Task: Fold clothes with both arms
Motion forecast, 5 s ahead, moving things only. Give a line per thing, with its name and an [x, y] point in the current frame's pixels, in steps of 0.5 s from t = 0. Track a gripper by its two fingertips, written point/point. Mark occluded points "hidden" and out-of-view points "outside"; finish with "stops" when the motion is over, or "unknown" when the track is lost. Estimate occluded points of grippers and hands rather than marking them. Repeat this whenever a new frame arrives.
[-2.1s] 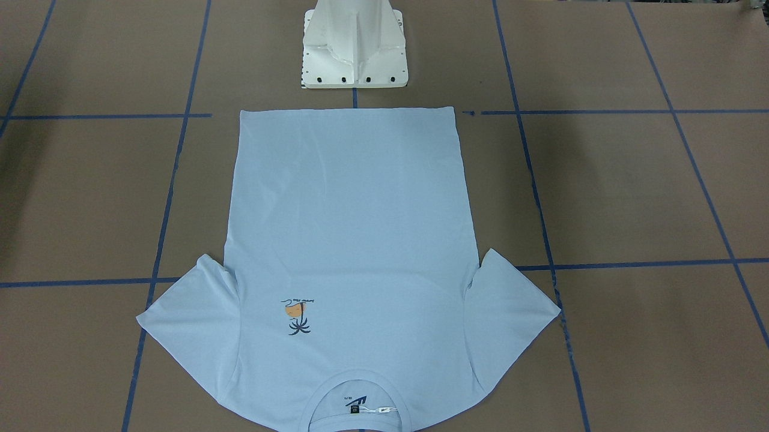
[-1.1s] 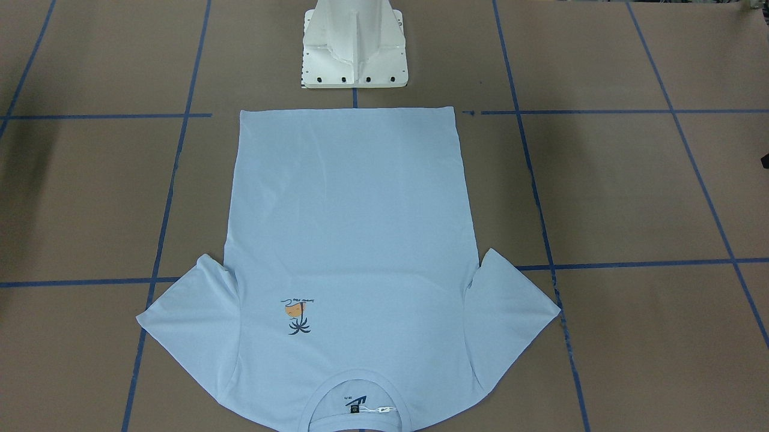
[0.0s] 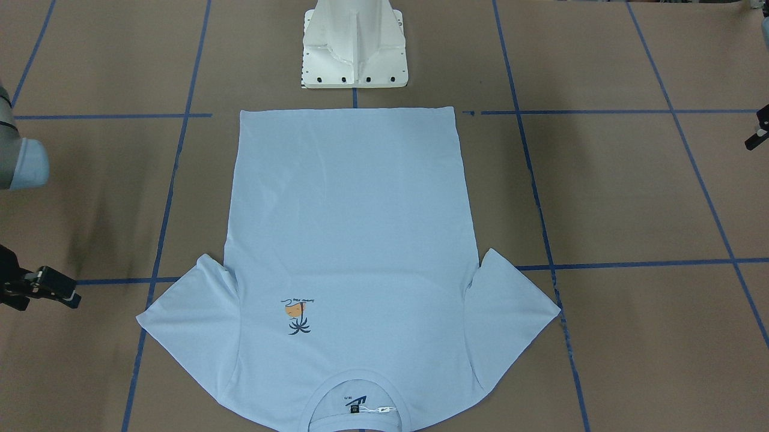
robot's left gripper: outside/[749, 149] outside/[743, 142] outside/[742, 141] outside/[742, 141] outside/[741, 139] outside/[740, 137] outside/[738, 139] [739, 199]/[698, 179] [629, 250]/[588, 240] [592, 291]/[554, 292] [572, 305]/[542, 309]
robot's right gripper: [75, 302]/[27, 305] [134, 317]/[88, 315] [161, 309]/[119, 307] [160, 323]/[125, 320] [149, 323]/[146, 323] [234, 309]/[234, 309] [310, 315]/[309, 315] [353, 287]/[329, 282] [286, 198]/[246, 196] [231, 164]/[192, 164] [224, 163]/[186, 161]

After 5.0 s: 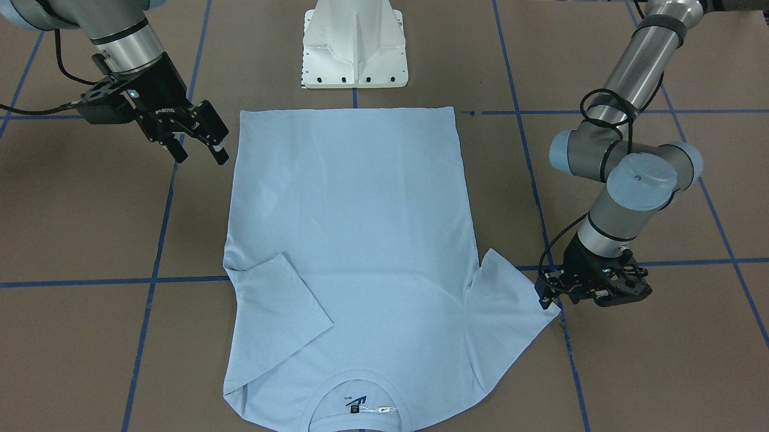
robot's left gripper: [573, 304]/[543, 308] [563, 310]/[539, 314] [548, 314]/[548, 314] [530, 313]/[530, 313] [424, 292]/[424, 292] [401, 301]/[401, 301] [391, 295]/[385, 296] [405, 233]/[375, 234] [432, 195]/[403, 191] [436, 191]/[408, 188] [439, 191]/[411, 188]
robot's right gripper: [224, 163]/[186, 161] [223, 164]/[185, 162] [222, 164]/[184, 162] [222, 164]/[184, 162] [221, 164]/[183, 162] [221, 165]/[183, 163] [222, 165]/[184, 163] [241, 160]/[203, 157] [268, 132]/[235, 124] [260, 122]/[231, 111] [257, 124]/[231, 114]

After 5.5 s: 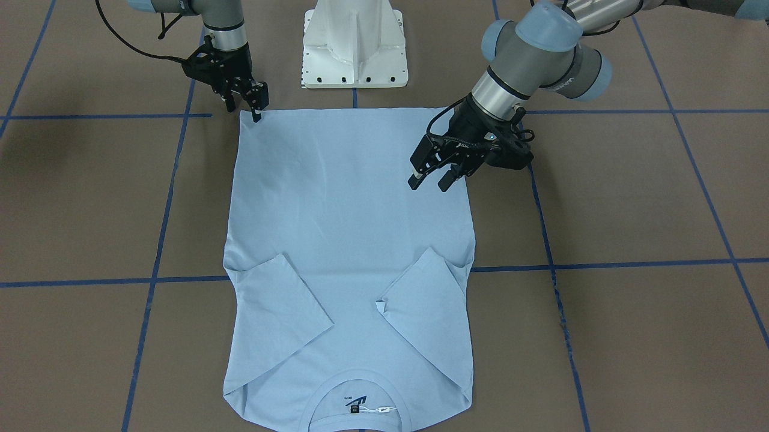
light blue T-shirt: [350, 269] [350, 269] [350, 269] [350, 269] [350, 269] [350, 269] [347, 258] [344, 240] [344, 247] [346, 269] [348, 292]
robot's left gripper: [439, 191]/[410, 188] [439, 189]/[411, 187] [437, 159]/[409, 159] [458, 118]/[435, 124] [464, 110]/[443, 116] [445, 113]/[444, 113] [441, 105]/[441, 105] [434, 65]/[434, 65] [434, 115]/[434, 115] [474, 226]/[474, 226] [493, 291]/[493, 291]
robot's right gripper: [256, 121]/[234, 113] [250, 118]/[245, 116] [249, 112]/[248, 112] [249, 109]/[249, 109] [250, 108]/[250, 108] [249, 110]/[249, 109] [248, 108]/[248, 108] [232, 76]/[231, 76] [244, 135]/[243, 135] [227, 244]/[226, 244] [222, 313]/[221, 313]

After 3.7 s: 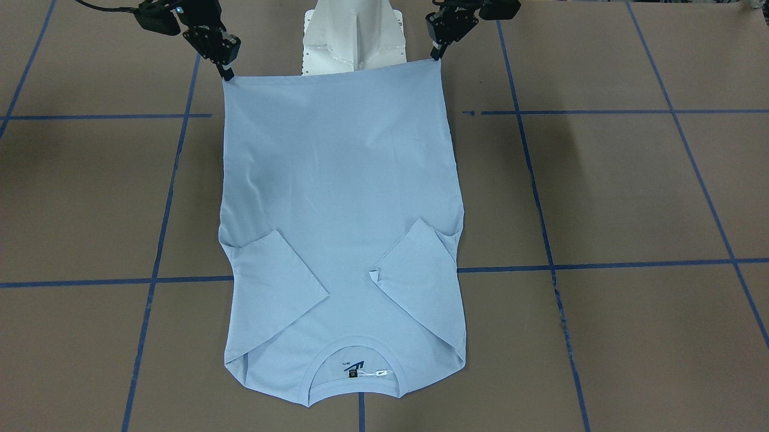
light blue T-shirt: [342, 233] [345, 255] [347, 278] [348, 297] stops
robot's left gripper: [433, 64]/[433, 64] [441, 161]/[441, 161] [489, 254]/[489, 254] [490, 306]/[490, 306] [489, 325]/[489, 325] [487, 327]/[485, 327] [480, 316]/[472, 318] [470, 289]/[462, 290] [481, 286]/[472, 287] [487, 287]/[478, 288] [489, 287]/[479, 288]
robot's right gripper: [230, 82]/[230, 82] [243, 180]/[242, 180] [223, 274]/[222, 273] [223, 329]/[223, 329] [221, 352]/[220, 352] [219, 357]/[218, 356] [224, 348]/[210, 343] [220, 272]/[192, 263] [232, 228]/[204, 211] [237, 228]/[213, 215] [233, 237]/[215, 226]

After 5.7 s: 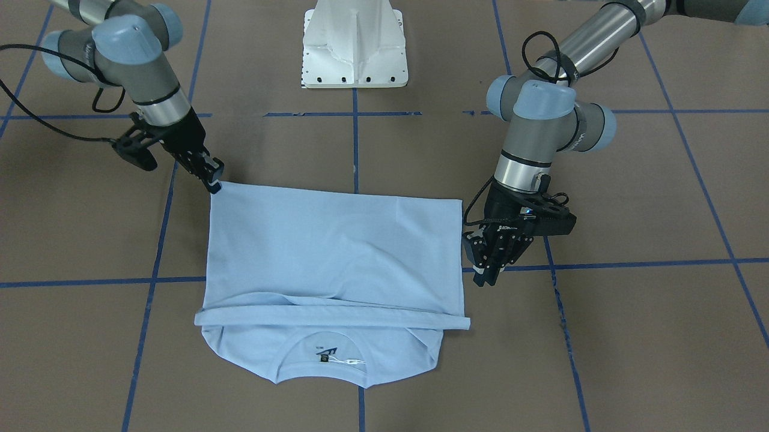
light blue T-shirt: [333, 281] [308, 235] [284, 189] [278, 176] [278, 176] [278, 176] [278, 176] [278, 177] [280, 178] [282, 180] [332, 212]
robot's left gripper: [488, 286]/[478, 287] [482, 282]/[472, 283] [451, 245]/[440, 245] [417, 167]/[402, 170] [414, 159]/[397, 163] [411, 165]/[395, 169] [412, 170]/[398, 174] [409, 174]/[398, 177] [398, 178]/[396, 179] [406, 191]/[406, 191] [454, 266]/[453, 266]
robot's right gripper: [217, 193]/[216, 193] [220, 76]/[220, 76] [241, 76]/[222, 70] [220, 123]/[192, 110] [203, 155]/[177, 141] [201, 161]/[175, 146] [200, 164]/[173, 149] [199, 165]/[173, 149] [198, 168]/[171, 152] [199, 168]/[172, 153] [218, 179]/[191, 165]

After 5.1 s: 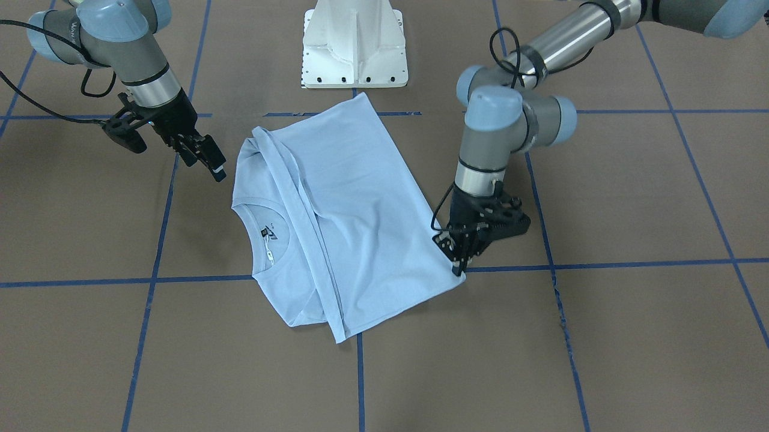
light blue T-shirt: [342, 218] [351, 237] [359, 256] [359, 256] [359, 256] [359, 255] [358, 255] [356, 253] stops
robot's left gripper: [458, 290]/[457, 290] [451, 357]/[451, 357] [451, 323]/[435, 324] [448, 308]/[432, 308] [442, 302]/[426, 302] [439, 300]/[423, 300] [440, 298]/[424, 298] [440, 296]/[424, 296] [438, 295]/[423, 295] [437, 289]/[421, 289] [438, 285]/[423, 284]
robot's right gripper: [225, 180]/[198, 167] [263, 177]/[234, 167] [301, 178]/[271, 170] [327, 170]/[295, 169] [342, 161]/[310, 166] [341, 167]/[314, 172] [326, 175]/[300, 180] [292, 175]/[264, 180] [246, 172]/[217, 177] [273, 178]/[242, 183] [296, 210]/[274, 213]

